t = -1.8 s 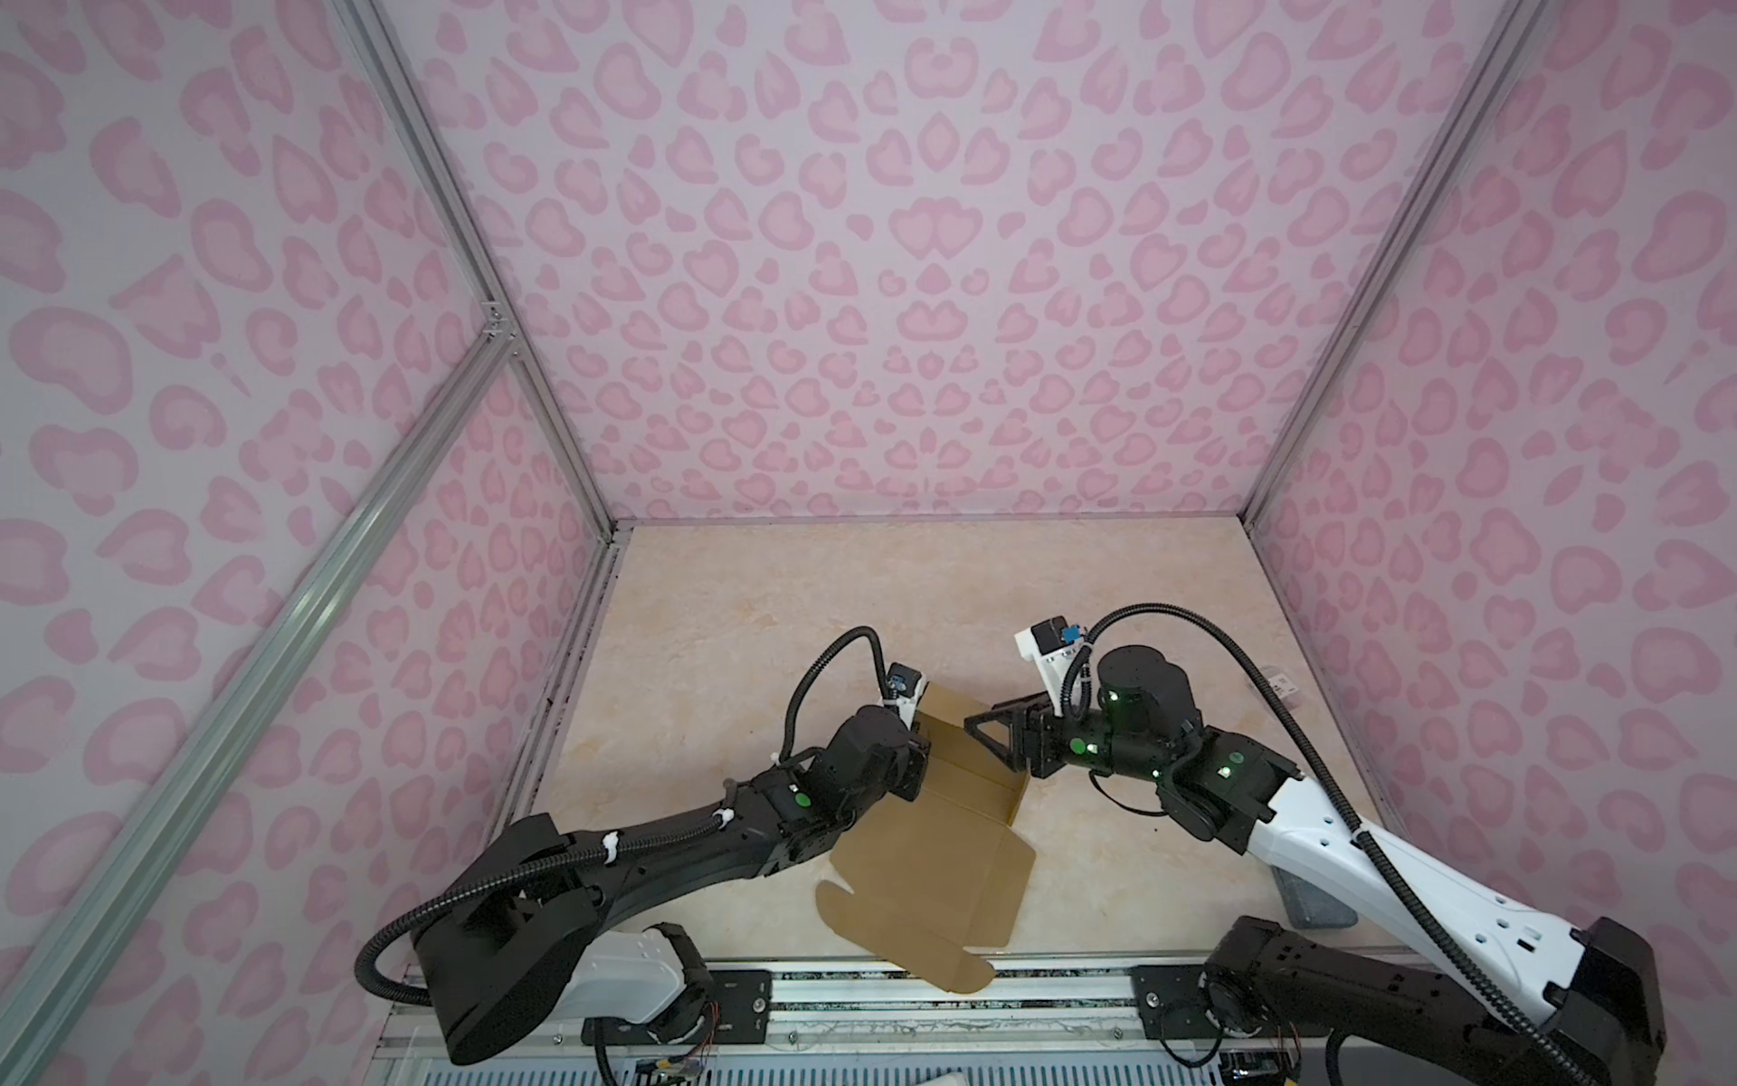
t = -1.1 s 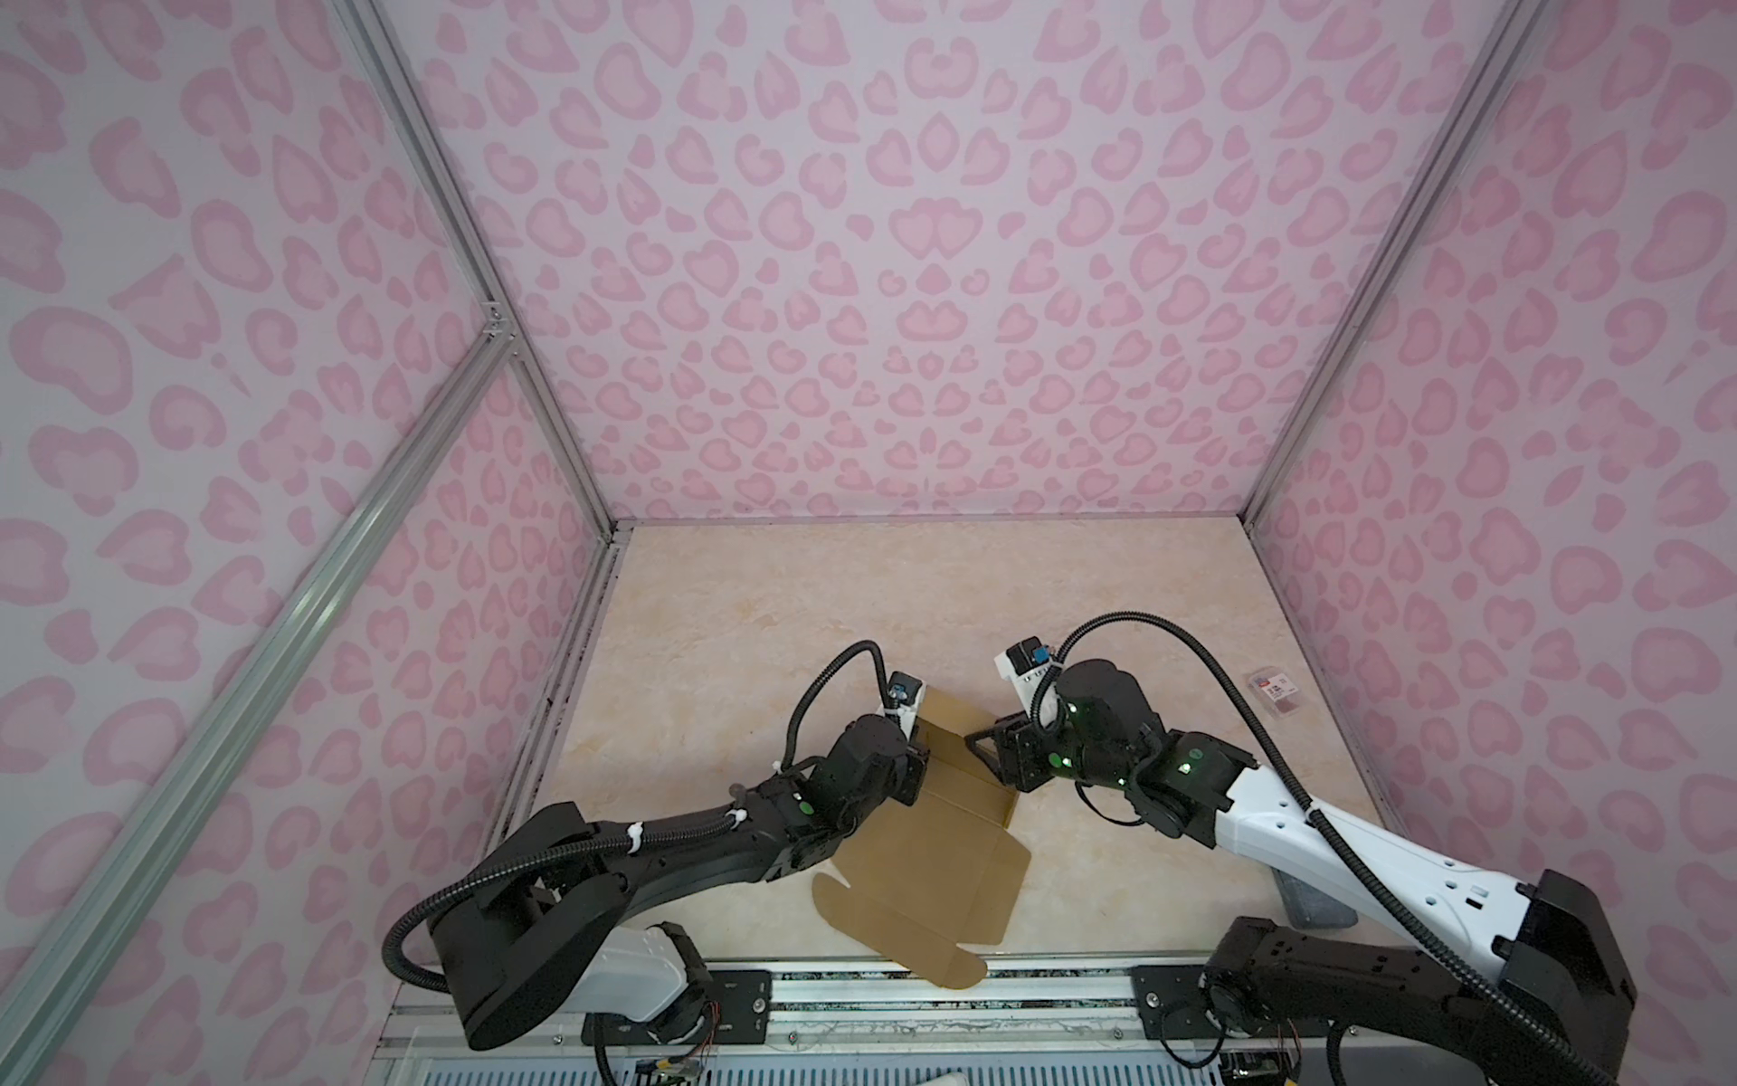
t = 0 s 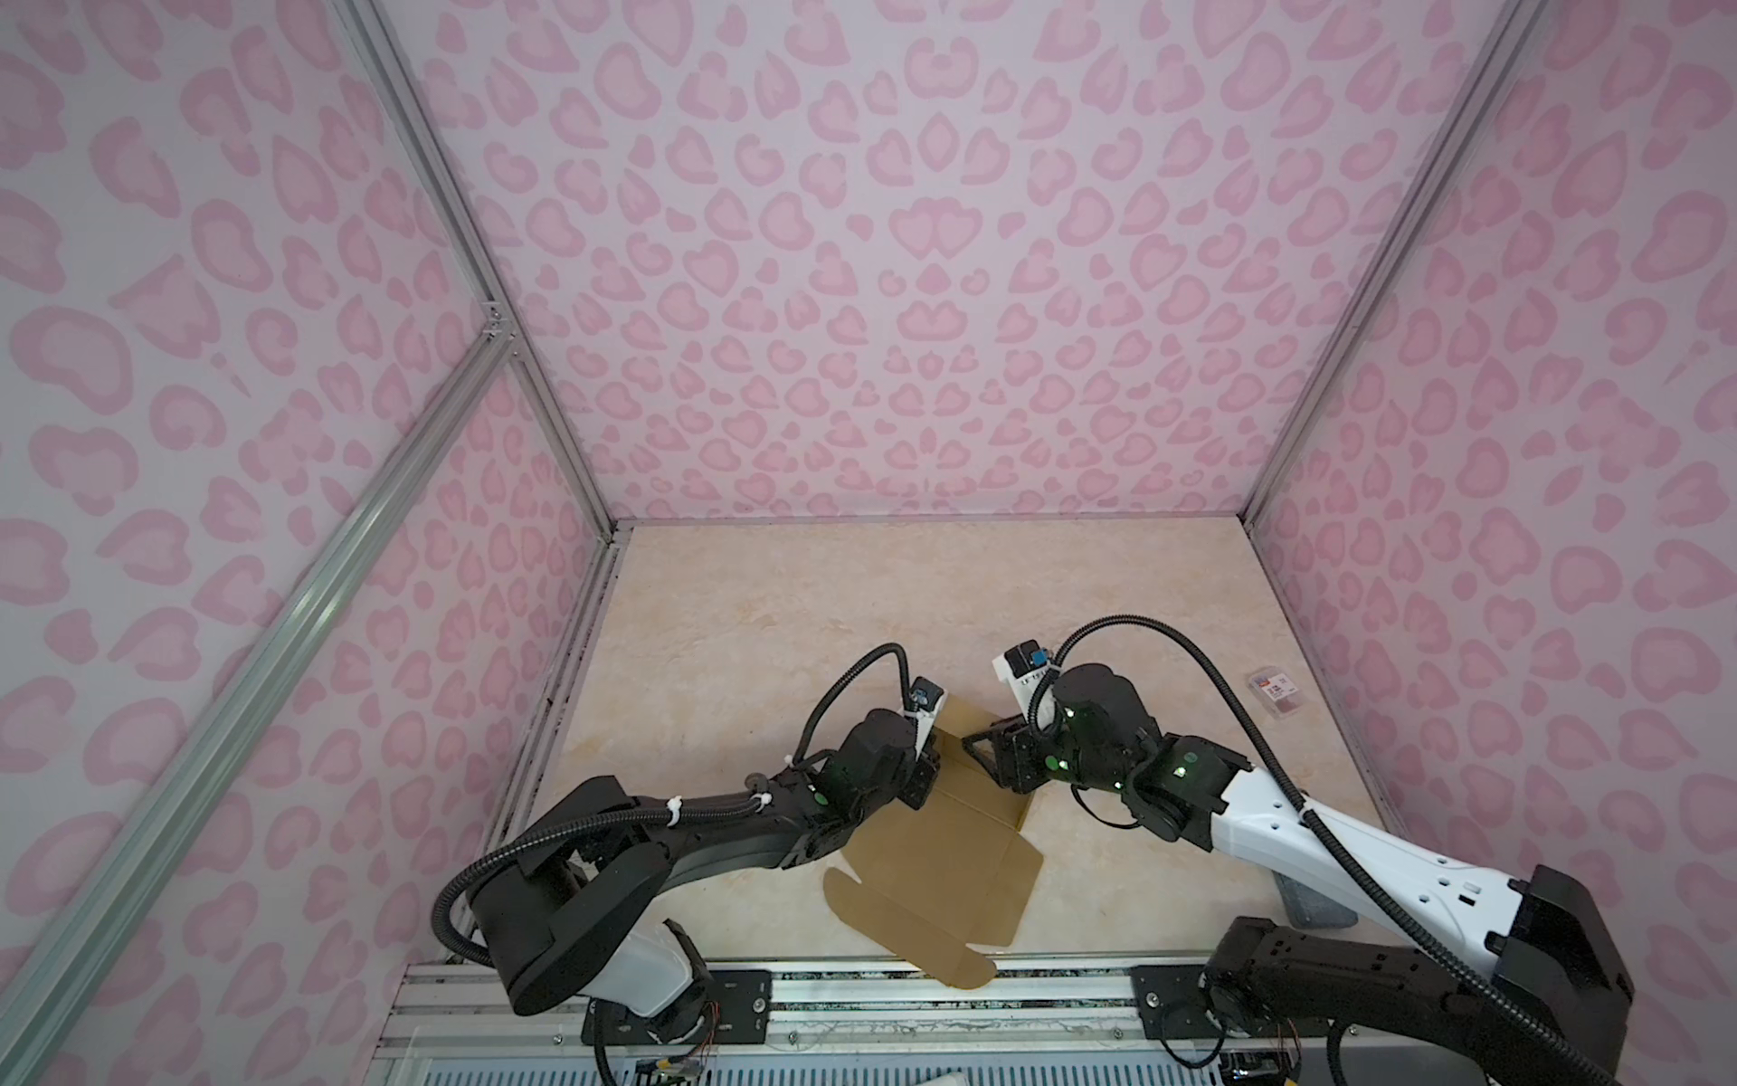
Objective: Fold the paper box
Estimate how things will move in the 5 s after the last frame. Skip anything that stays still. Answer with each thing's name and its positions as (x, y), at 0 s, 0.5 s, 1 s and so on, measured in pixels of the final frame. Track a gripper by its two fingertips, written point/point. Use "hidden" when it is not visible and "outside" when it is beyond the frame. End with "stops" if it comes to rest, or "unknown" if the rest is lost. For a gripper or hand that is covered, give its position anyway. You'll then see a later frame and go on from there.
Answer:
robot's left gripper: (928, 735)/(936, 740) (934, 740)/(935, 741) (940, 737)/(943, 739) (957, 718)/(959, 720) (951, 719)/(954, 721) (945, 716)/(948, 717) (931, 707)/(934, 708) (929, 712)/(932, 713) (920, 710)/(923, 711) (901, 754)/(904, 755) (890, 754)/(906, 760)
robot's right gripper: (964, 745)/(991, 733) (965, 746)/(992, 734) (1010, 706)/(1041, 697) (1027, 712)/(1053, 715) (993, 723)/(1011, 728) (984, 719)/(1000, 723) (1044, 694)/(1063, 703) (1068, 689)/(1088, 698) (1073, 688)/(1094, 695) (1072, 704)/(1093, 710) (1054, 720)/(1074, 725)

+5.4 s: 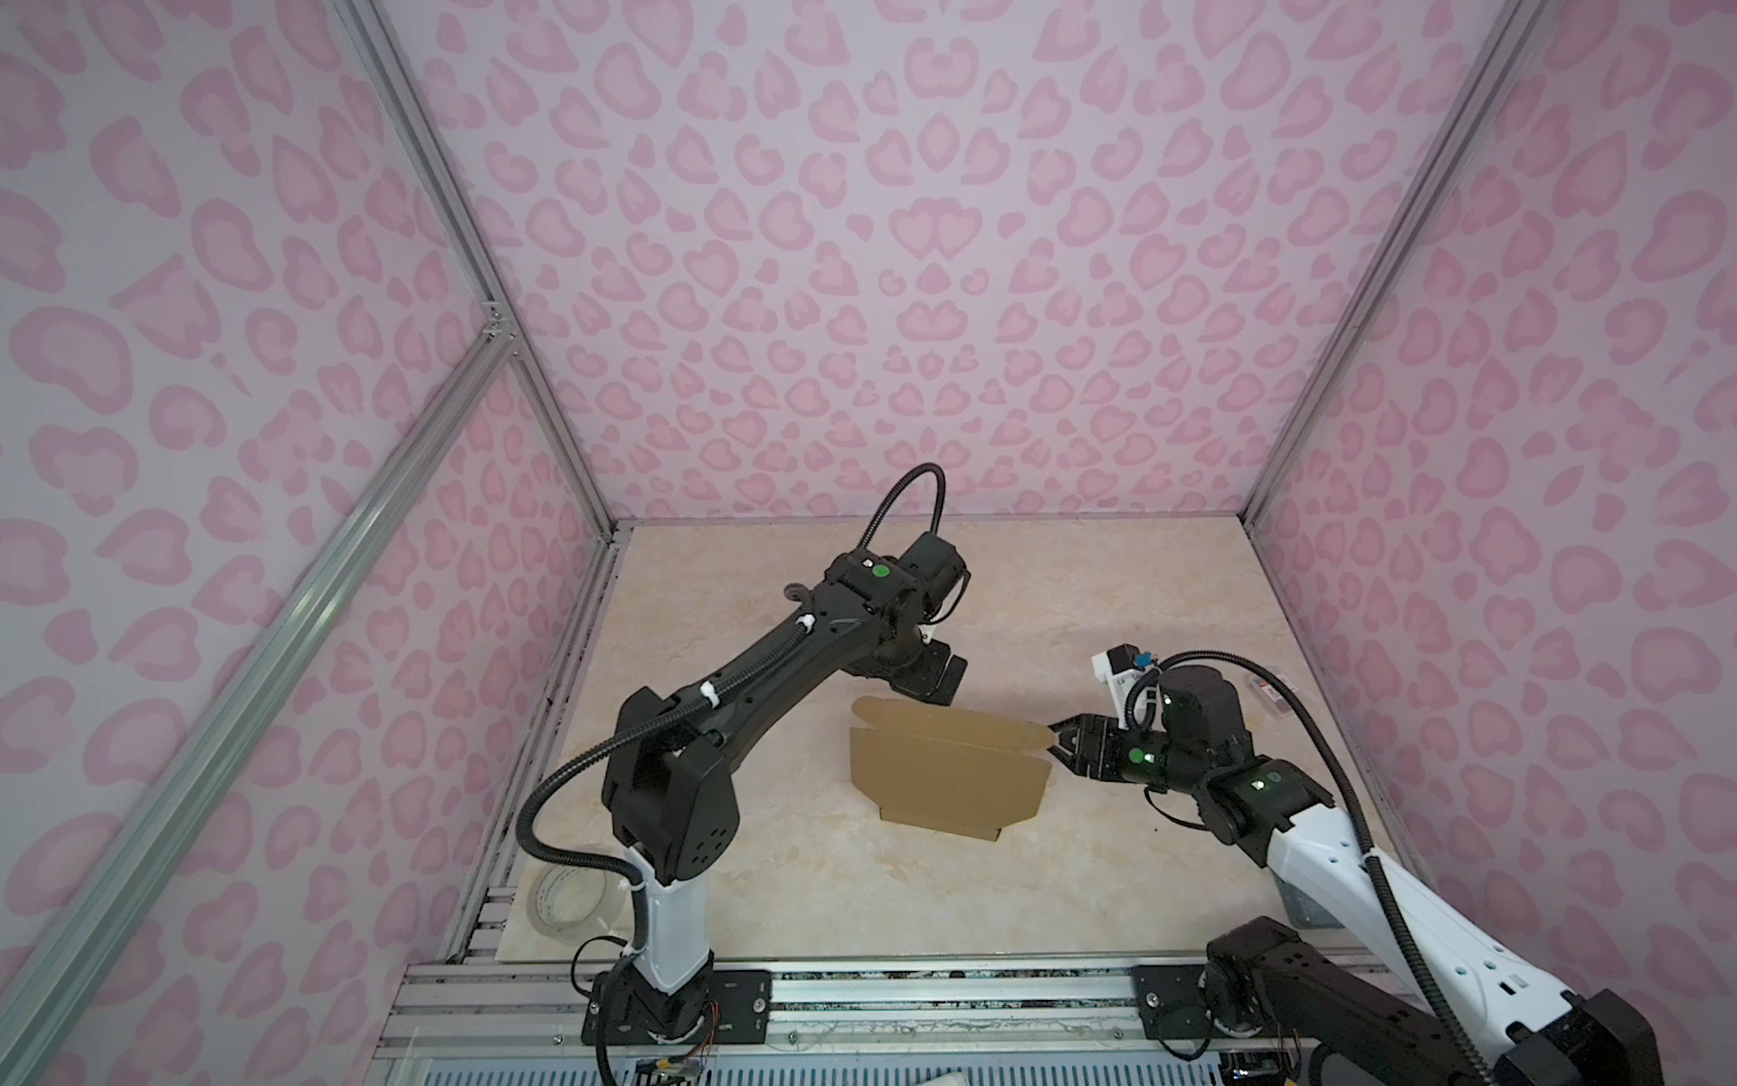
brown cardboard box: (950, 766) (950, 755) (947, 757) (950, 749) (964, 738) (973, 744) (979, 747) stops
robot's left gripper: (878, 671)/(944, 697) (766, 695)/(846, 697) (802, 807)/(869, 790) (826, 772)/(893, 760) (870, 696)/(934, 693) (818, 706)/(883, 698) (839, 758)/(903, 770) (868, 766)/(930, 807) (869, 761)/(920, 819) (845, 735)/(896, 790) (821, 720)/(882, 767)
robot's right gripper: (1038, 734)/(1059, 737) (1038, 738)/(1060, 741) (1029, 756)/(1051, 758) (998, 795)/(1020, 793) (935, 814)/(958, 809) (976, 770)/(1003, 764) (1032, 732)/(1072, 724) (1042, 739)/(1086, 726) (1042, 741)/(1086, 728) (1045, 746)/(1088, 733) (1039, 777)/(1078, 768)

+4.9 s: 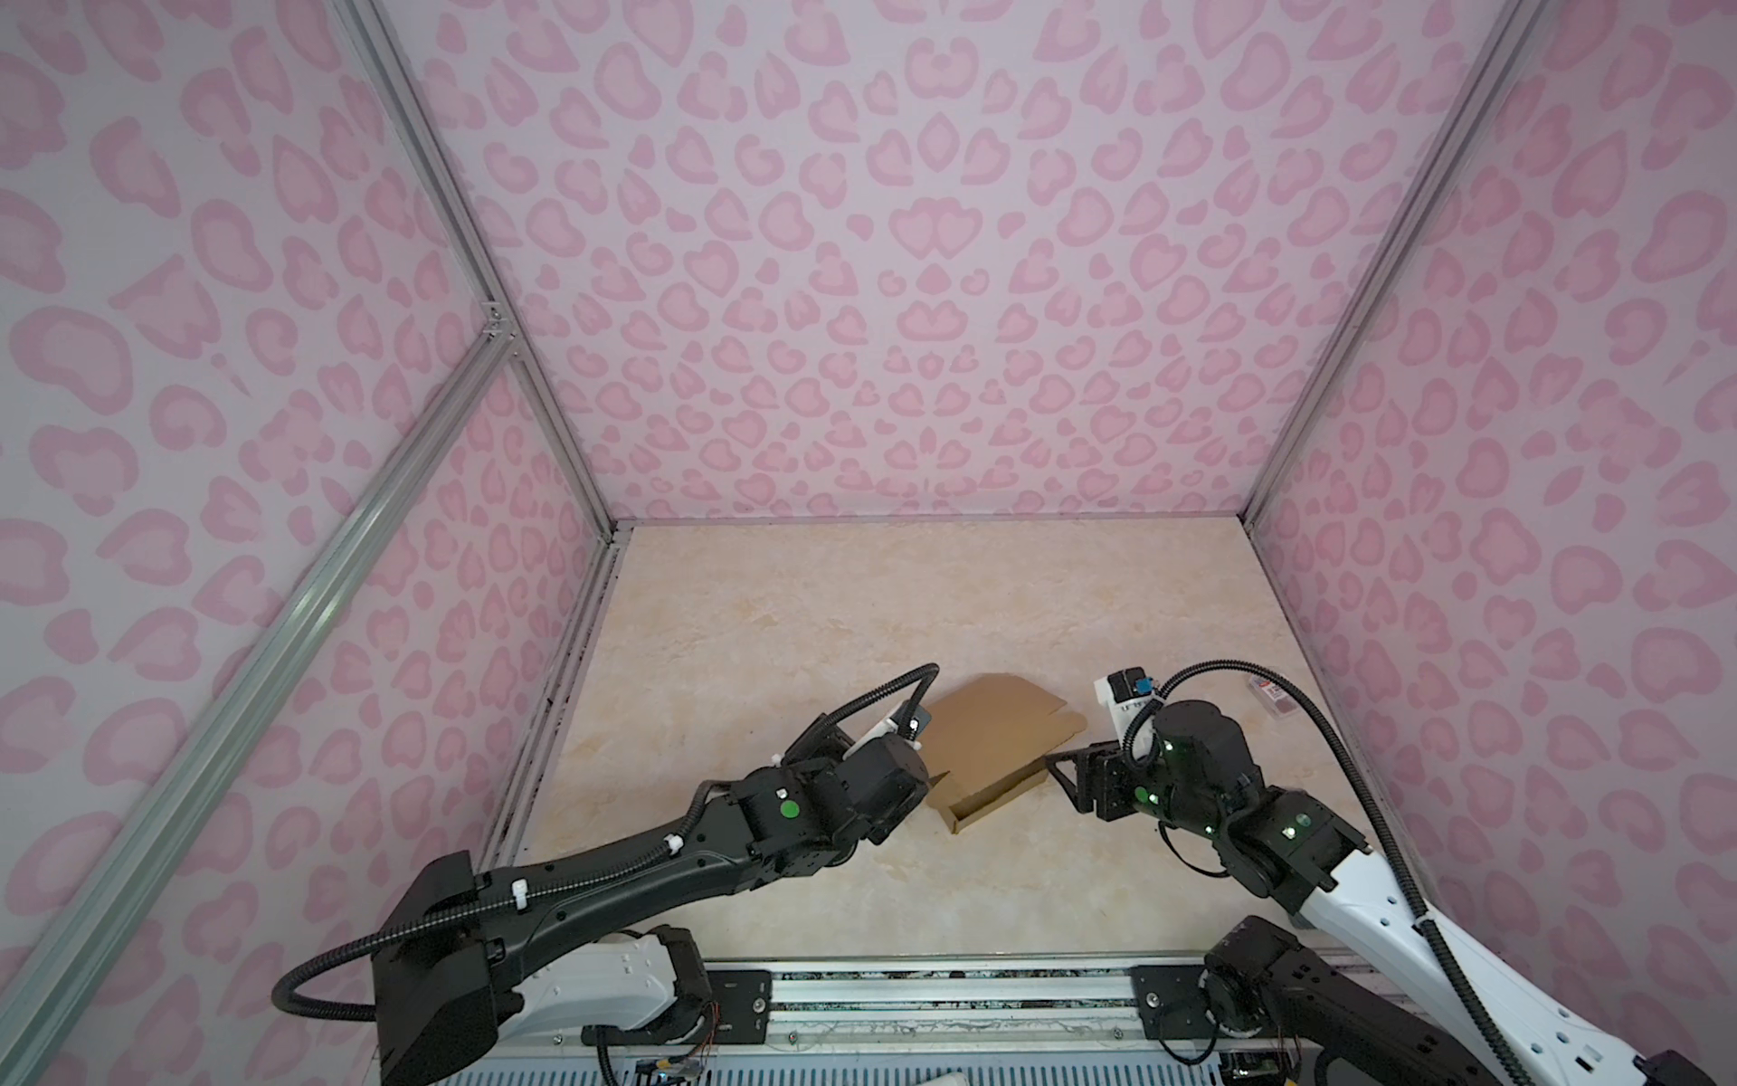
brown cardboard box: (991, 747) (973, 747) (972, 752) (969, 741) (967, 732) (965, 726) (964, 722) (964, 719) (960, 703) (950, 688) (963, 731)
robot's left gripper: (831, 725)/(890, 777) (810, 728)/(872, 771) (831, 726)/(886, 779) (844, 704)/(898, 754) (866, 708)/(907, 744) (866, 704)/(892, 723) (878, 704)/(892, 714) (888, 707)/(892, 710) (888, 695)/(890, 696) (874, 693)/(876, 694) (876, 747)/(878, 749)
robot's right gripper: (1046, 762)/(1086, 752) (986, 768)/(1025, 757) (952, 706)/(992, 695) (940, 688)/(979, 677) (936, 672)/(974, 664) (932, 667)/(969, 660) (933, 661)/(969, 655) (933, 661)/(968, 656) (965, 653)/(1000, 647) (1037, 670)/(1073, 656) (1027, 683)/(1051, 670)

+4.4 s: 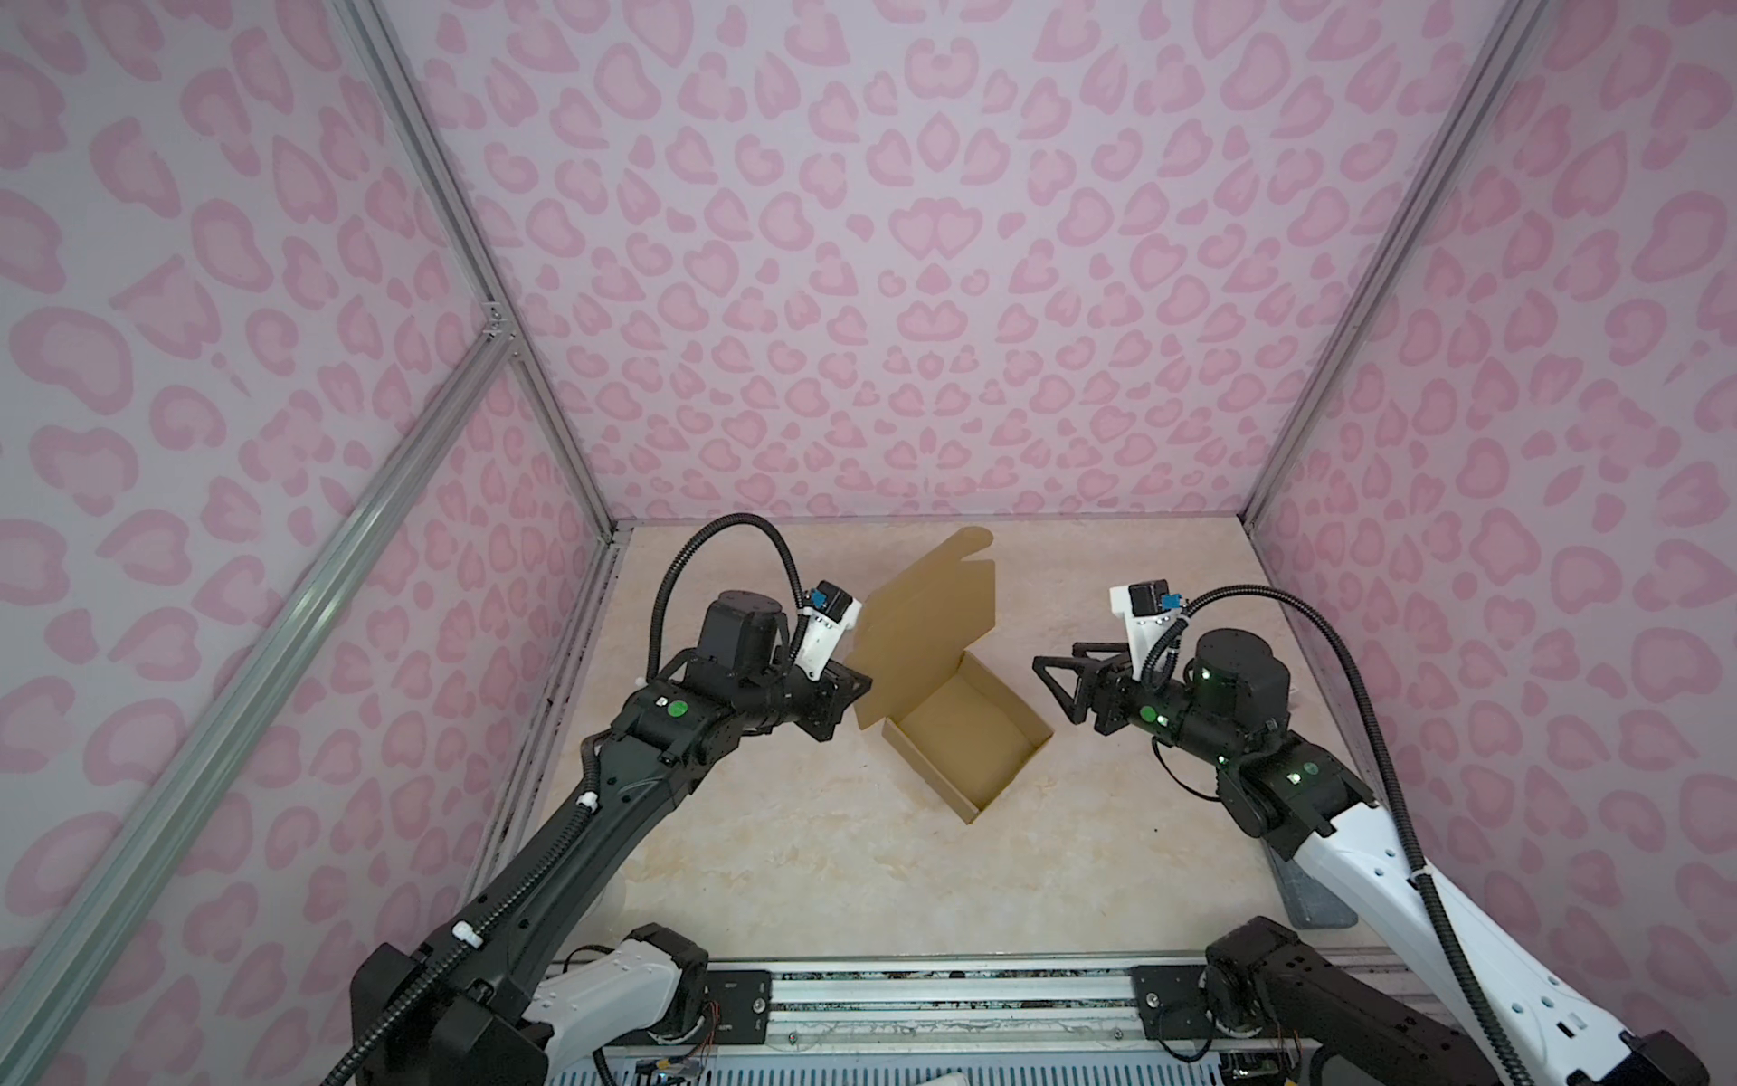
brown cardboard box: (947, 679) (961, 723) (974, 766) (982, 794) (979, 798) (977, 801) (972, 795) (964, 787) (939, 747) (947, 725) (953, 717)
robot's left gripper: (869, 683)/(871, 684) (876, 737)/(877, 739) (883, 790)/(884, 792) (882, 801)/(883, 804) (882, 812)/(883, 815) (882, 817)/(882, 820) (880, 817)/(881, 820) (871, 795)/(872, 798) (863, 717)/(865, 719) (879, 687)/(881, 688) (889, 679)/(892, 680)
robot's right gripper: (1035, 661)/(1071, 649) (1029, 686)/(1056, 673) (1016, 676)/(1030, 659) (993, 696)/(1001, 680) (991, 686)/(1004, 670) (986, 699)/(991, 685) (989, 698)/(991, 693) (999, 698)/(1000, 697) (1009, 708)/(1009, 708) (1024, 698)/(1024, 697) (1018, 693)/(1018, 693)

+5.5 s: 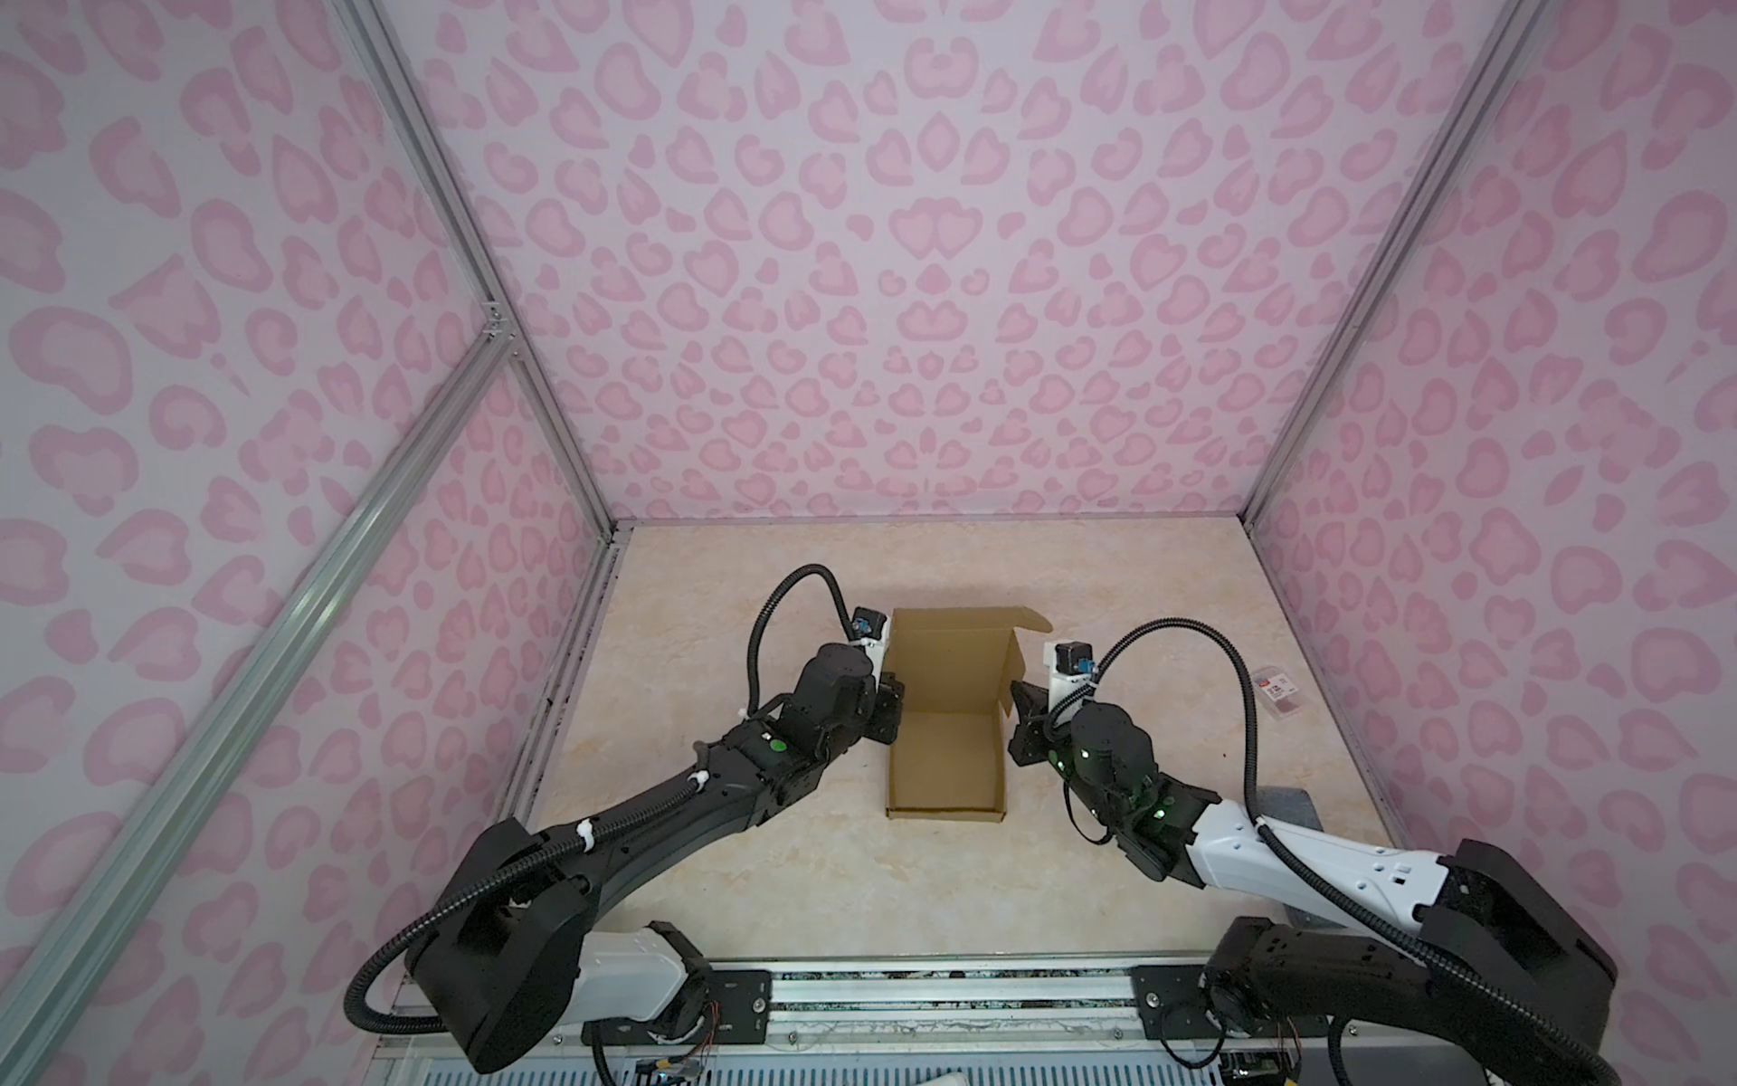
brown cardboard box: (955, 709) (954, 718) (952, 727) (958, 736) (961, 745) stops
robot's left gripper: (892, 677)/(894, 677) (891, 690)/(894, 691) (887, 699)/(889, 699) (892, 708)/(896, 708) (898, 721)/(902, 721) (900, 727)/(903, 726) (901, 731)/(909, 731) (898, 729)/(912, 729) (890, 732)/(910, 731) (878, 733)/(916, 731) (871, 731)/(931, 730)
robot's right gripper: (1012, 686)/(1013, 686) (1004, 688)/(1005, 688) (996, 700)/(996, 700) (997, 708)/(997, 708) (1001, 725)/(1001, 725) stops

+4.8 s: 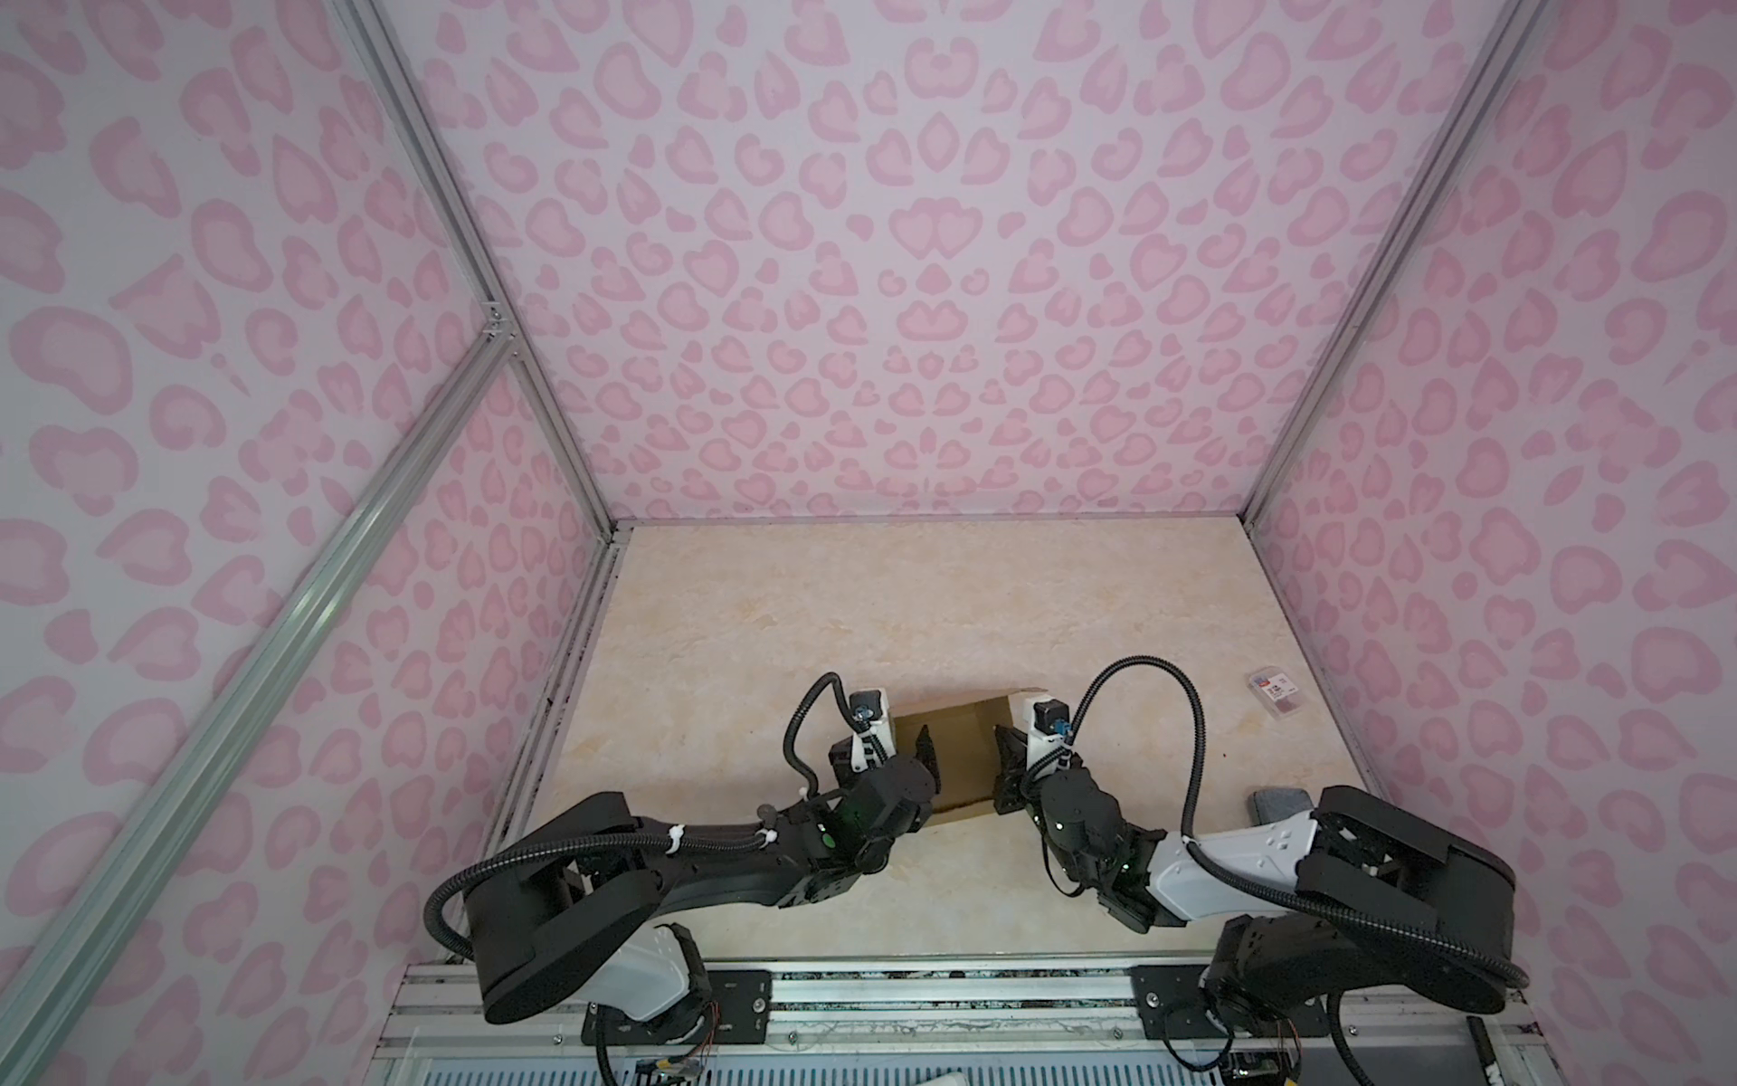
robot's left gripper: (869, 731)/(927, 729) (875, 731)/(944, 732) (896, 743)/(962, 753) (891, 754)/(957, 769) (889, 776)/(951, 804) (865, 790)/(924, 827) (827, 725)/(900, 748) (792, 701)/(864, 707) (810, 736)/(879, 740) (823, 778)/(888, 775) (827, 767)/(892, 765)
robot's right gripper: (998, 730)/(1004, 728) (1001, 734)/(1013, 731) (1014, 739)/(1027, 736) (1023, 738)/(1037, 735) (1031, 731)/(1045, 729) (1019, 694)/(1034, 692) (940, 661)/(953, 657) (933, 707)/(944, 703) (945, 764)/(955, 761) (940, 795)/(949, 792) (914, 781)/(922, 779)

